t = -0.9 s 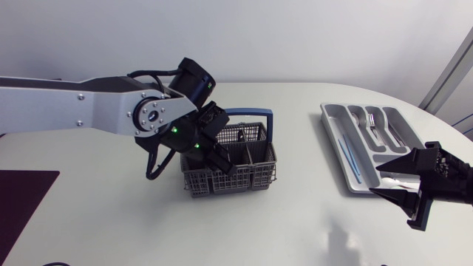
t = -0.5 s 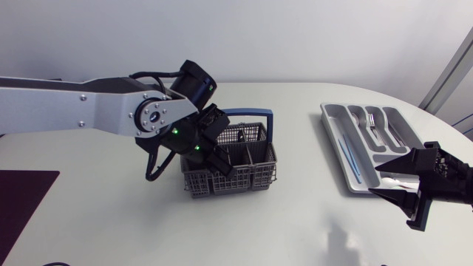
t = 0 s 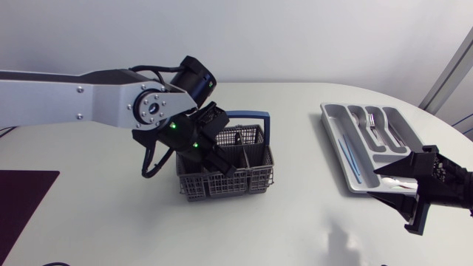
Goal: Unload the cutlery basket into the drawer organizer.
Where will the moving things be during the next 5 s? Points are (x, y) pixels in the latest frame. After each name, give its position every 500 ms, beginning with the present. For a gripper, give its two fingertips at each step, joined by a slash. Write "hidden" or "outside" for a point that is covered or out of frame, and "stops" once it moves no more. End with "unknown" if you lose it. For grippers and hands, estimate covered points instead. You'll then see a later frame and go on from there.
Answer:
small metal spoon: hidden (216, 160) (207, 135) (217, 136) (255, 175) (266, 193) (285, 193) (304, 192) (328, 189) (378, 178) (417, 170)
robot's left gripper: (225, 165)/(225, 165) (221, 155)/(222, 155) (210, 120)/(210, 120) (218, 127)/(218, 127) (256, 178)/(256, 178) (263, 202)/(263, 202) (264, 206)/(264, 206) (260, 168)/(273, 181) (208, 115)/(227, 125) (170, 120)/(189, 128) (164, 123)/(184, 132)
robot's right gripper: (365, 195)/(372, 173) (364, 197)/(371, 174) (362, 194)/(370, 171) (350, 198)/(356, 169) (303, 204)/(309, 170) (273, 208)/(275, 186) (266, 202)/(266, 197) (270, 213)/(270, 212) (327, 188)/(327, 188) (385, 180)/(385, 180) (412, 171)/(412, 171)

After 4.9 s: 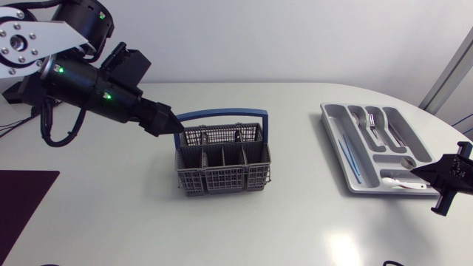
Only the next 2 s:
small metal spoon: (418, 168) (412, 175) (406, 181) stops
robot's left gripper: (165, 122)/(184, 131) (161, 124)/(180, 133) (152, 131)/(171, 140) (142, 140)/(162, 150) (149, 154)/(166, 165)
robot's right gripper: (409, 173)/(409, 173) (414, 176)/(414, 176) (412, 183)/(418, 171) (374, 166)/(384, 145) (293, 160)/(303, 140)

